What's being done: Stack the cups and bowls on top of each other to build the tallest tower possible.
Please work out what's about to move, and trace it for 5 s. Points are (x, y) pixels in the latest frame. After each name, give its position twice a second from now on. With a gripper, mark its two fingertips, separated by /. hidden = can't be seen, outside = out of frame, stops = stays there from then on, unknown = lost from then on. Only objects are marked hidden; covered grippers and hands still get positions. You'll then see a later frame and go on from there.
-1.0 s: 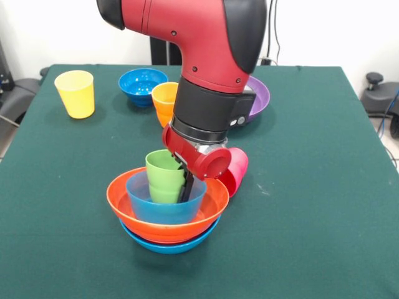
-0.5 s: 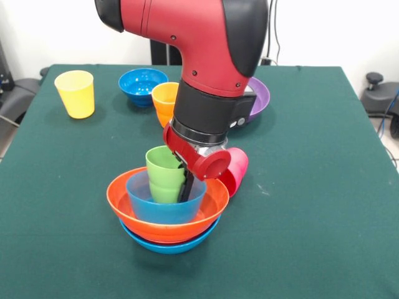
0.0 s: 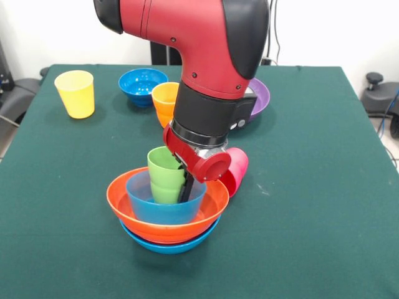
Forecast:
gripper: (179, 202)/(179, 202) (179, 201)/(179, 201) (179, 201)/(179, 201) (179, 201)/(179, 201) (179, 201)/(179, 201) (179, 201)/(179, 201) (179, 201)/(179, 201) (181, 204)/(176, 198) (186, 211)/(173, 194) (186, 211)/(174, 194) (187, 197)/(175, 180)

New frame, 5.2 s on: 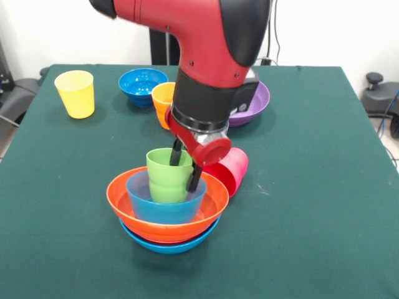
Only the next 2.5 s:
gripper: (187, 189)/(175, 171) (186, 161)/(174, 142) (190, 138)/(177, 119) (217, 119)/(202, 100) (271, 117)/(252, 98) (310, 115)/(290, 97)

